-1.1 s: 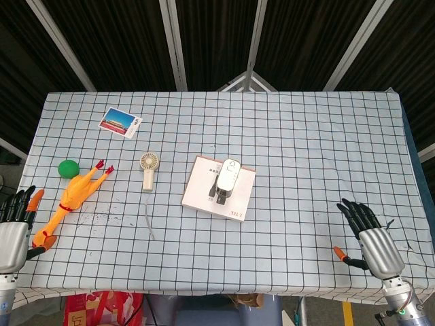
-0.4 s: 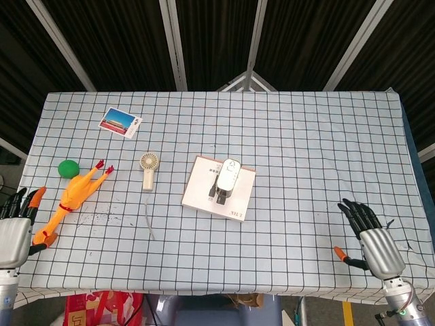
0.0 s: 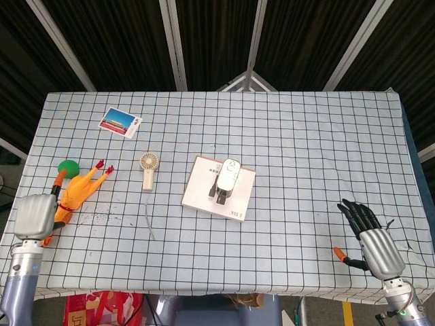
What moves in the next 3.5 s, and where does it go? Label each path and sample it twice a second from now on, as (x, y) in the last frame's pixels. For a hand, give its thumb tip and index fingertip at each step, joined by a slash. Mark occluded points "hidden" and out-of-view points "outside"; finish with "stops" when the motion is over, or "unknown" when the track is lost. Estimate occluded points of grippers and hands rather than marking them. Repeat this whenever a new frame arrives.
left robot hand: (71, 213)/(65, 169) (109, 202)/(112, 167) (133, 198)/(137, 165) (141, 200)/(146, 168) (143, 201)/(147, 169) (144, 201)/(148, 168) (143, 196)/(147, 164) (115, 194)/(110, 152)

